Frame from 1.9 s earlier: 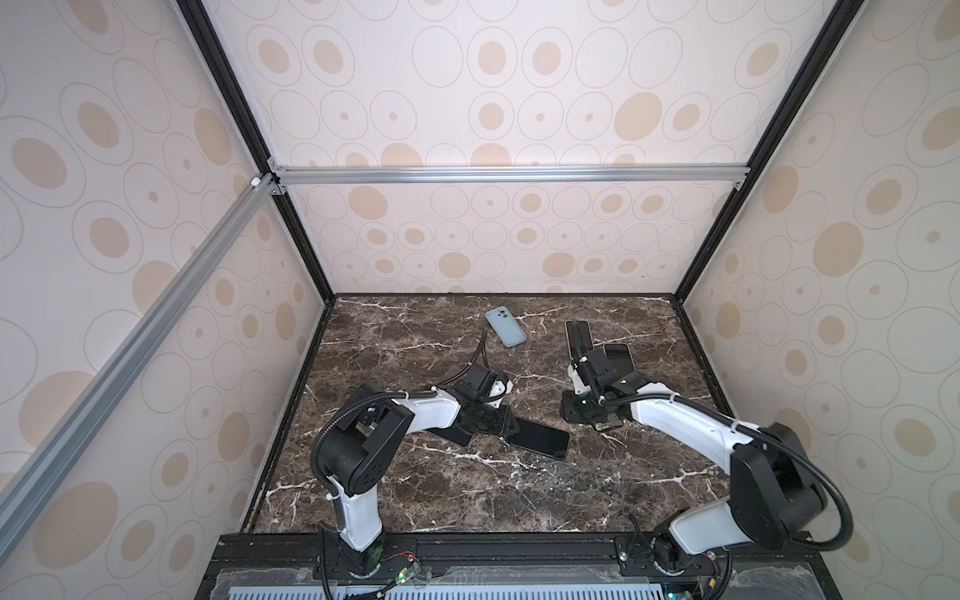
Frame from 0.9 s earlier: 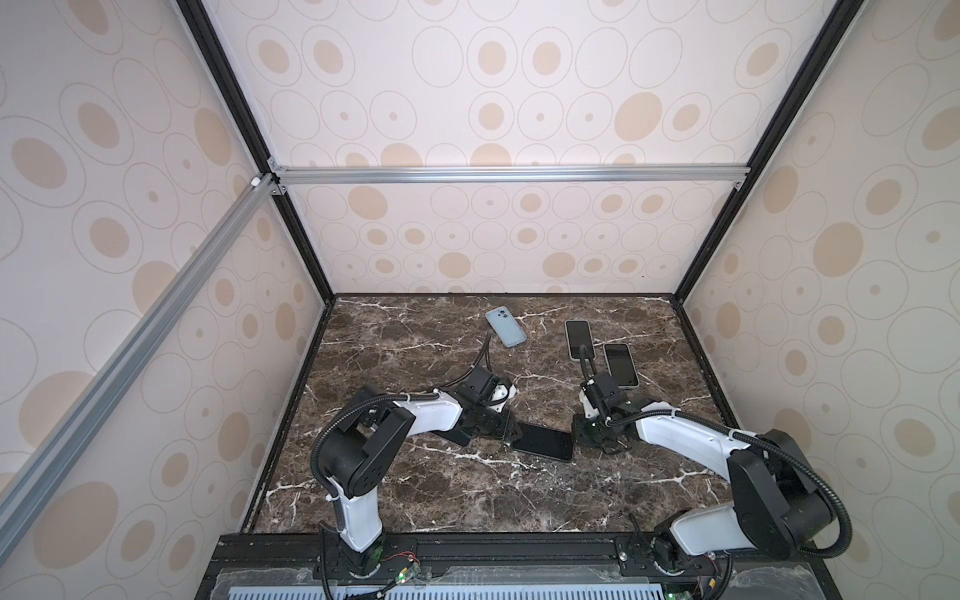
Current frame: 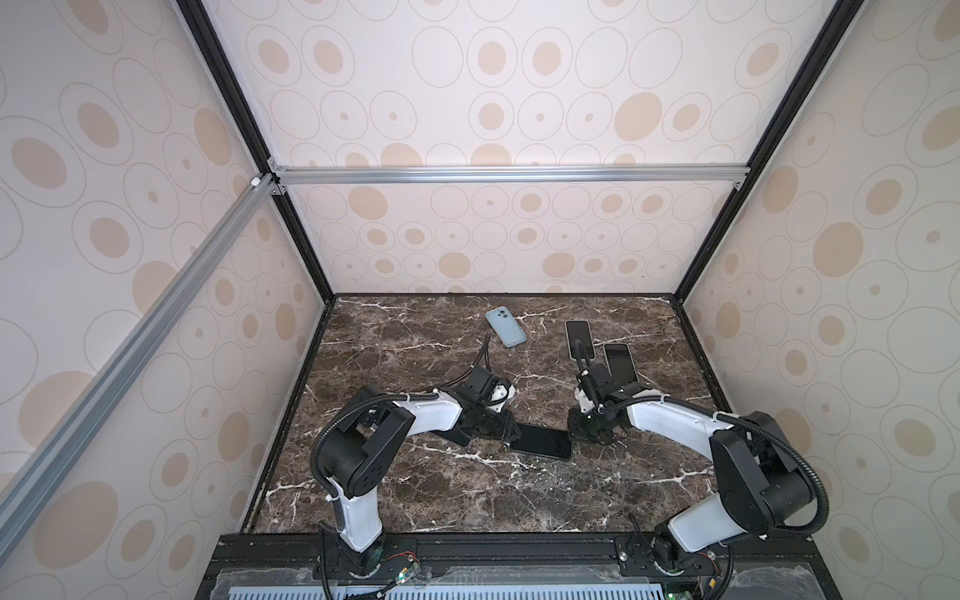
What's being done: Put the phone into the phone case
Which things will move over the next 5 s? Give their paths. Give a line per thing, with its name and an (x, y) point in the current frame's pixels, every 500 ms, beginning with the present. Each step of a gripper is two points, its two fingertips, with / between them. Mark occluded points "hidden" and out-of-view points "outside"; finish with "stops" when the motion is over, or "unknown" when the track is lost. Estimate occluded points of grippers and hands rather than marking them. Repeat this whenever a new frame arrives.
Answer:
black phone in dark case: (540, 441) (540, 439) (540, 439) (540, 439) (540, 440) (537, 442) (535, 444) (554, 429) (597, 408) (605, 397) (605, 397)
robot's left gripper: (515, 436)/(522, 436) (514, 436)/(522, 436) (510, 411)/(518, 412) (472, 357)/(488, 362) (441, 339)/(467, 347) stops
robot's right gripper: (568, 439)/(570, 439) (566, 438)/(567, 439) (547, 428)/(562, 425) (534, 431)/(554, 408) (532, 447)/(554, 422) (527, 458)/(547, 431) (521, 455)/(541, 430) (539, 432)/(561, 419) (583, 407)/(609, 406) (587, 392)/(619, 395) (580, 369)/(614, 370)

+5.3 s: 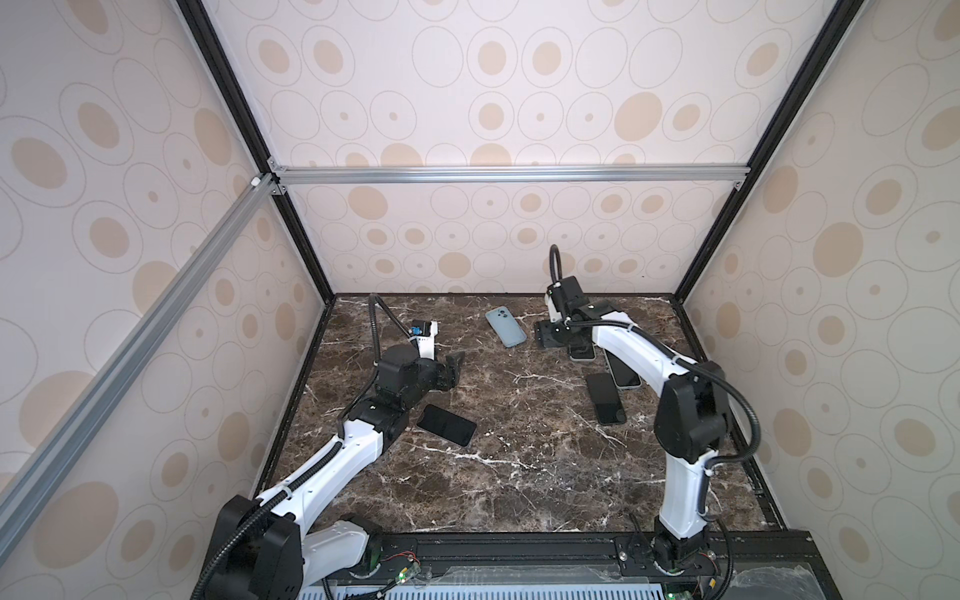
light blue phone case: (506, 325) (506, 325) (504, 327) (512, 359) (529, 407) (534, 419) (535, 418) (535, 414) (528, 415) stops
robot's left gripper: (439, 350)/(463, 352) (441, 354)/(461, 355) (441, 354)/(460, 354) (439, 354)/(458, 354) (442, 356)/(460, 355) (486, 379)/(498, 380) (512, 395)/(522, 398) (511, 401)/(517, 402) (502, 423)/(509, 424) (496, 413)/(505, 415) (433, 365)/(459, 370)
robot's right gripper: (538, 336)/(564, 334) (500, 338)/(515, 336) (488, 338)/(501, 337) (495, 370)/(506, 368) (524, 442)/(536, 436) (552, 429)/(568, 429) (551, 437)/(560, 440) (548, 429)/(556, 431) (546, 411)/(555, 413) (545, 412)/(561, 413) (499, 398)/(523, 388)

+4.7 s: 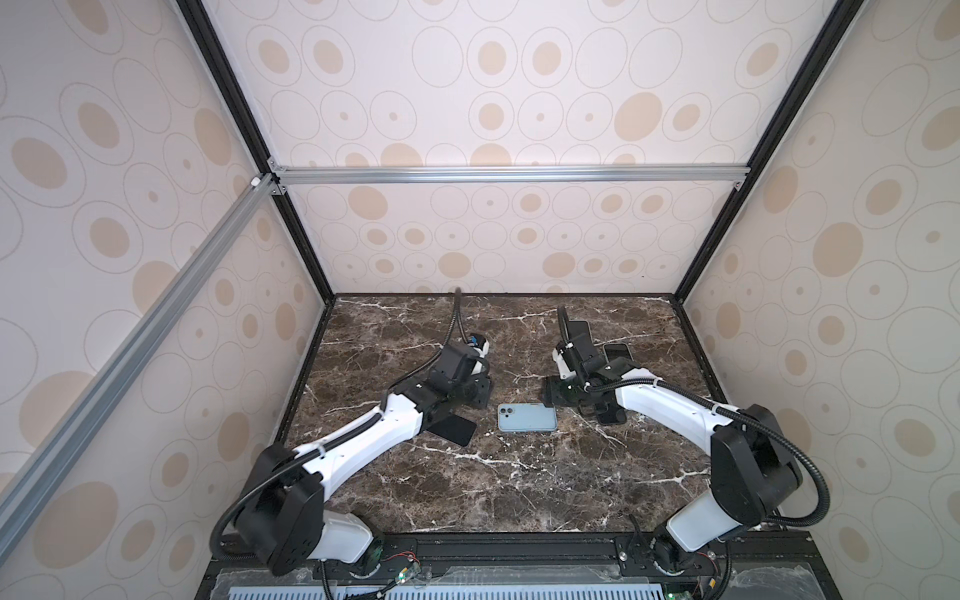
black phone with pale rim: (447, 424) (447, 424) (446, 425) (445, 426) (444, 426) (445, 426) (447, 426) (470, 441) (478, 446) (489, 431) (498, 418)
robot's left gripper: (481, 382)/(494, 385) (395, 371)/(430, 373) (366, 370)/(403, 365) (359, 367)/(396, 360) (364, 365)/(400, 359) (364, 365)/(399, 359) (363, 365)/(399, 359) (374, 366)/(409, 362) (405, 374)/(435, 374) (436, 380)/(462, 383) (469, 389)/(486, 393)
robot's right gripper: (539, 395)/(560, 395) (460, 413)/(486, 392) (435, 427)/(456, 398) (438, 440)/(457, 413) (438, 436)/(453, 415) (440, 438)/(457, 415) (443, 437)/(459, 416) (466, 454)/(482, 434) (475, 459)/(490, 439) (478, 445)/(495, 423) (496, 431)/(514, 408)

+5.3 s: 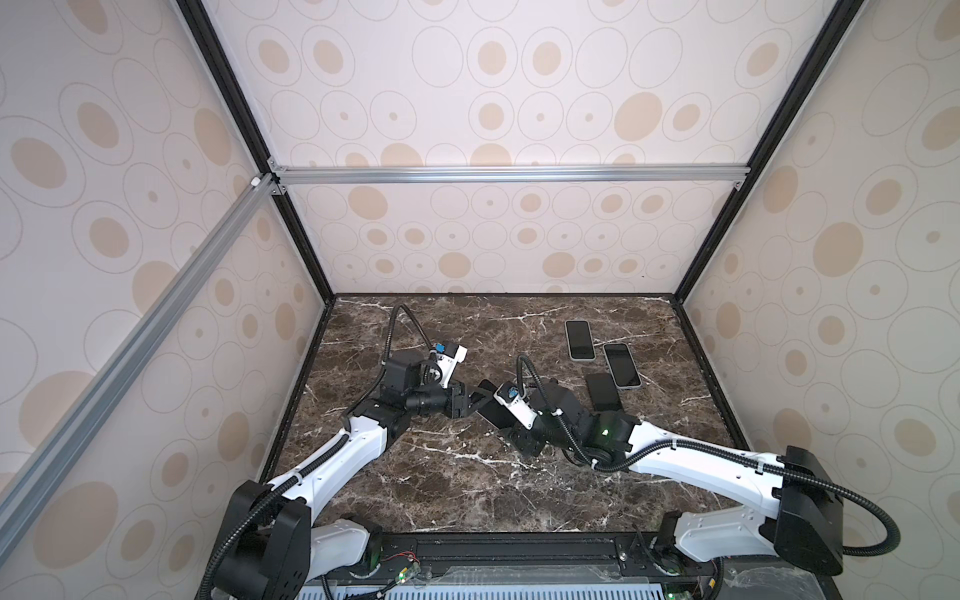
black phone with pale rim: (501, 412) (502, 414) (501, 373) (499, 338) (500, 330) (505, 337) (516, 335) (553, 338) (566, 356) (561, 377) (548, 391)
robot's left gripper: (480, 392)/(490, 395) (491, 396)/(492, 397) (487, 382)/(488, 382) (471, 329)/(471, 330) (470, 326)/(470, 328) (475, 333)/(475, 334) (474, 322)/(475, 332) (455, 330)/(469, 331) (469, 335)/(486, 336) (479, 373)/(493, 372) (486, 392)/(499, 388)
robot's right gripper: (500, 427)/(518, 403) (506, 420)/(521, 401) (516, 398)/(548, 371) (561, 355)/(579, 336) (535, 351)/(538, 337) (538, 348)/(538, 346) (542, 346)/(543, 344) (574, 344)/(576, 343) (582, 356)/(584, 355) (563, 377)/(564, 376) (548, 386)/(550, 386)

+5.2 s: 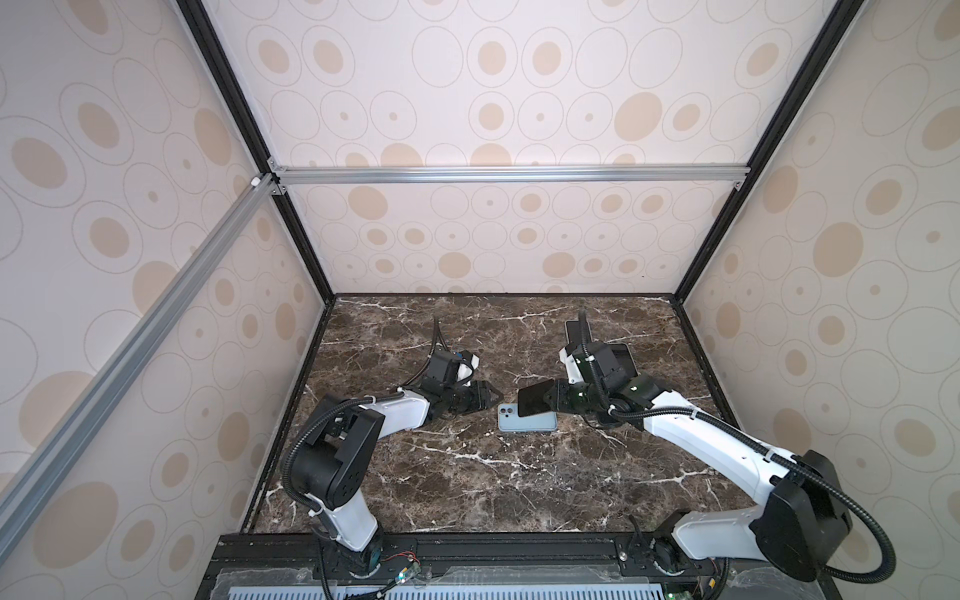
black phone with pale rim: (543, 396) (528, 407) (528, 408) (528, 408) (526, 408) (525, 409) (525, 409) (526, 412) stops
robot's left gripper: (490, 402)/(503, 397) (498, 413)/(510, 408) stops
robot's right gripper: (546, 394)/(547, 394) (532, 402)/(534, 403) (536, 403)/(537, 404) (536, 405)/(537, 405) (534, 406)/(535, 406) (536, 408)/(538, 409) (537, 409)/(538, 410) (538, 410)/(543, 413) (543, 414)/(555, 419) (552, 415)/(566, 419) (555, 419)/(562, 421)

